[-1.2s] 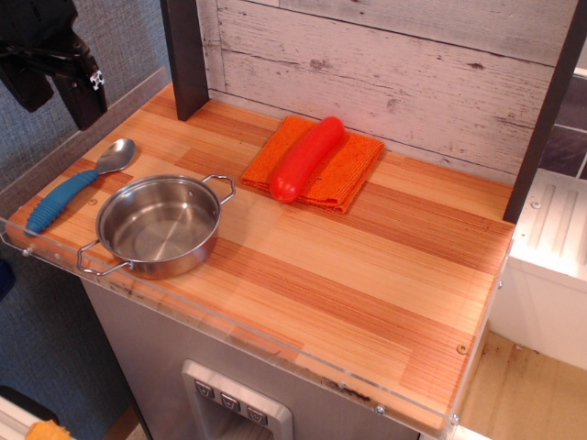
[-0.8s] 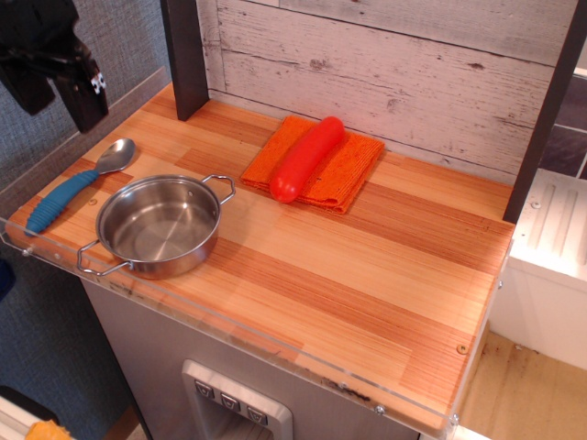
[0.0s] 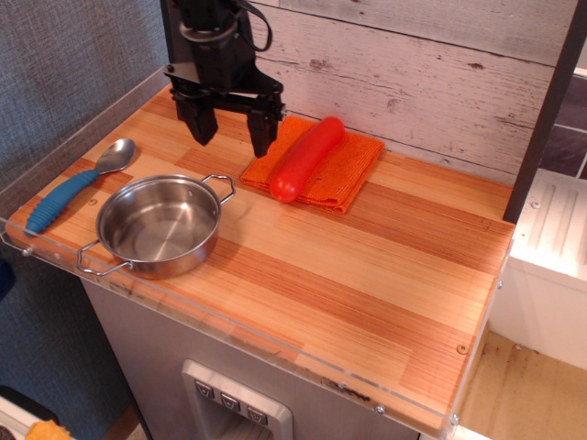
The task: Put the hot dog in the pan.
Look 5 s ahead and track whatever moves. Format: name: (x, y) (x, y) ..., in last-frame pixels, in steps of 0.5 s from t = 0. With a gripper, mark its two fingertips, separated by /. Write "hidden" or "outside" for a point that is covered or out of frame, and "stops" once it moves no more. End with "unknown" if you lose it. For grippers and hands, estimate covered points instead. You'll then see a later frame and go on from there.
red toy hot dog: (306, 159) (307, 160) (307, 160) (305, 157) (289, 154) (222, 151) (133, 145) (150, 181) (161, 203) stops
black robot gripper: (205, 143)/(260, 156) (225, 148)/(280, 162) (249, 163)/(303, 179) (261, 171)/(305, 186) (253, 171)/(288, 184) (184, 169)/(221, 182) (94, 166)/(131, 178) (102, 193)/(145, 207) (71, 173)/(127, 191) (26, 164)/(75, 183) (0, 156)/(39, 177)

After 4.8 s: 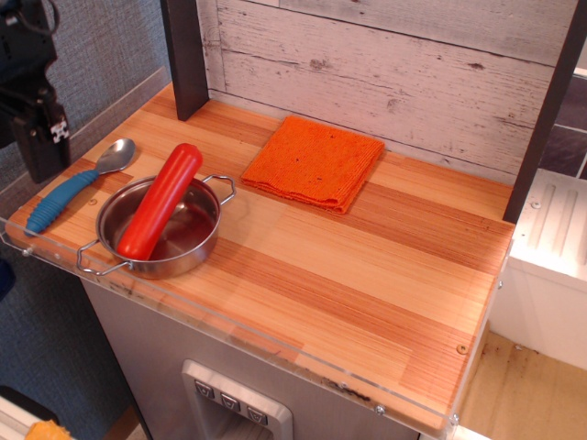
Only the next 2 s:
black robot gripper: (0, 159)/(44, 179) (0, 153)/(31, 173) stops

